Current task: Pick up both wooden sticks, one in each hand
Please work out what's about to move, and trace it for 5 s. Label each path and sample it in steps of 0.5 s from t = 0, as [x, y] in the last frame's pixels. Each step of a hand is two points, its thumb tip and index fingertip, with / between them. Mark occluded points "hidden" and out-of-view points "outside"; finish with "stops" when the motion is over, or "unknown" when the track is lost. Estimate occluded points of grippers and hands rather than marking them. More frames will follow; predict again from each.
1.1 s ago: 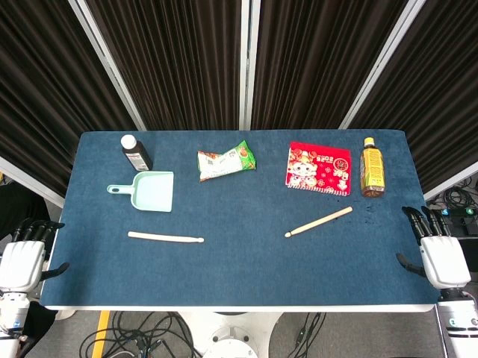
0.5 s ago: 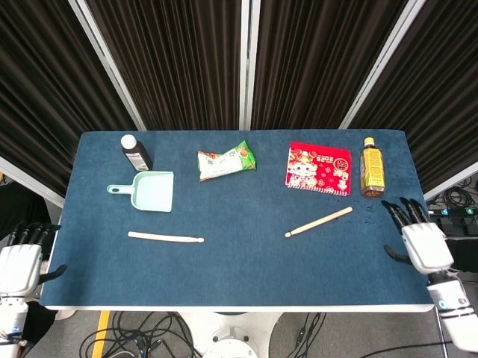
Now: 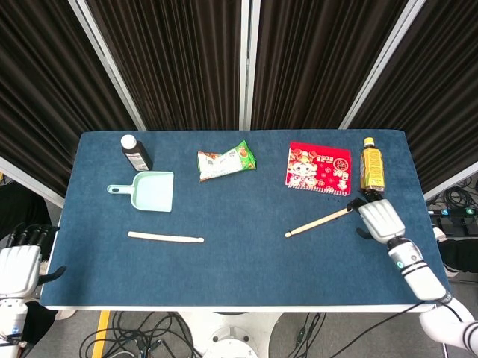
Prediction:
wooden drumstick: [166, 237] [166, 237] [166, 237] [166, 237] [166, 237] [166, 237] [166, 237] [167, 235] [172, 231] [198, 224] [227, 219]
wooden drumstick: [319, 222] [319, 222] [319, 222] [319, 221] [325, 215] [352, 205] [363, 201] [363, 203] [354, 212] [318, 226] [282, 233]
left robot hand: [65, 267]/[59, 228] [66, 266]/[61, 227] [65, 266]/[59, 227] [68, 264]/[63, 226] [91, 253]/[92, 219] [125, 242]/[131, 225] [136, 241]/[143, 227] [141, 242]/[146, 228] [147, 243]/[151, 230] [173, 242]/[177, 230] [200, 238]/[205, 225]
right robot hand: [356, 229]/[348, 209] [347, 222]/[339, 207] [338, 220]/[331, 208] [337, 219]/[331, 209] [349, 216]/[343, 205] [377, 208]/[373, 197] [385, 207]/[384, 195] [384, 208]/[382, 198] [374, 218]/[373, 208] [336, 234]/[335, 223] [298, 239]/[296, 229]

